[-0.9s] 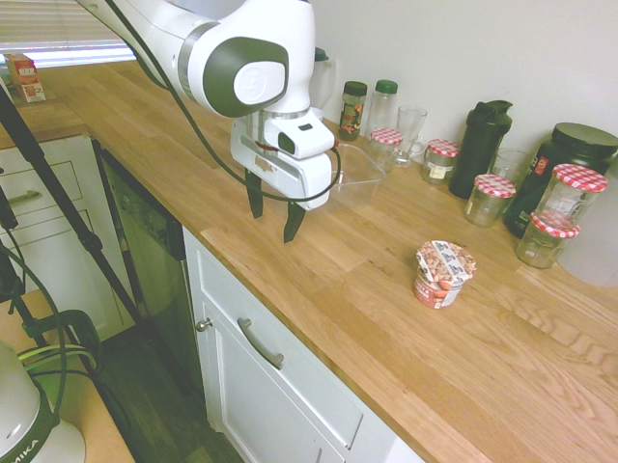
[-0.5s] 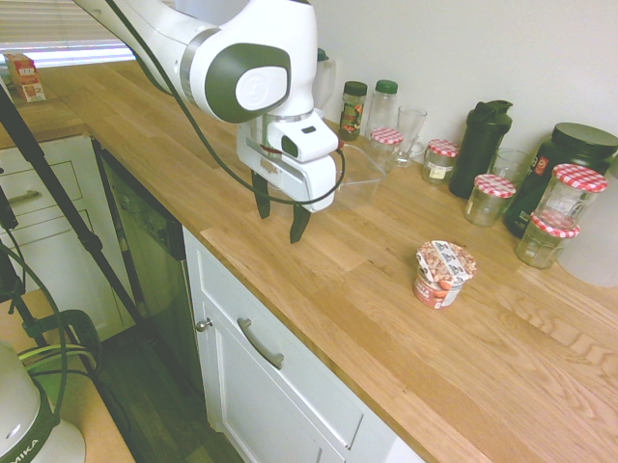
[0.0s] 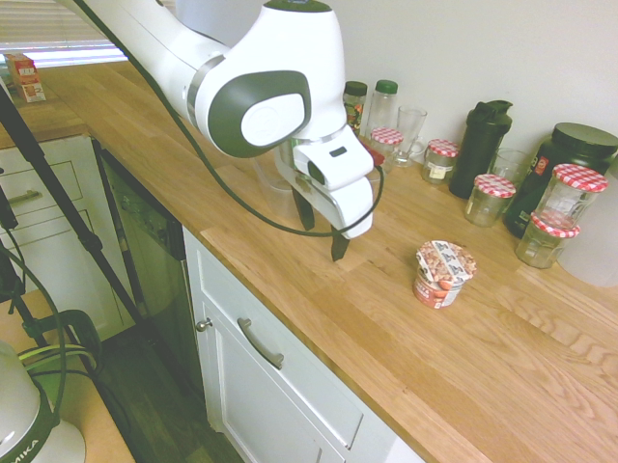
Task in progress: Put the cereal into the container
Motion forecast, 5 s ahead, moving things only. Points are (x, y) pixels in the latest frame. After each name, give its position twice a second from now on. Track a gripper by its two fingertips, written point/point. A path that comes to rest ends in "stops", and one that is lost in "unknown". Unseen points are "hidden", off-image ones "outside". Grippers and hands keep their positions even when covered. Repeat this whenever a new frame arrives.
cereal cup: (443, 274) (443, 274) (443, 274) (443, 274) (448, 273) (452, 273) (455, 272) (451, 260) (411, 198) (360, 139) (335, 135)
gripper: (335, 256)/(309, 227) (377, 285)/(350, 251) (414, 292)/(388, 257) (437, 293)/(411, 259) (456, 296)/(428, 263) (464, 293)/(435, 261) (468, 290)/(437, 260) (467, 285)/(442, 261) (438, 223)/(412, 203) (369, 137)/(346, 130) (334, 138)/(313, 133)

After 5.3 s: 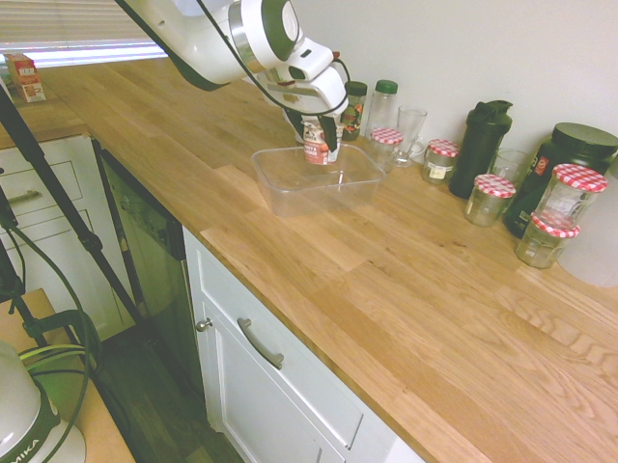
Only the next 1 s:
cereal cup: (323, 139) (323, 152) (324, 165)
gripper: (332, 145)/(311, 139) (339, 165)/(318, 159) (334, 177)/(312, 171)

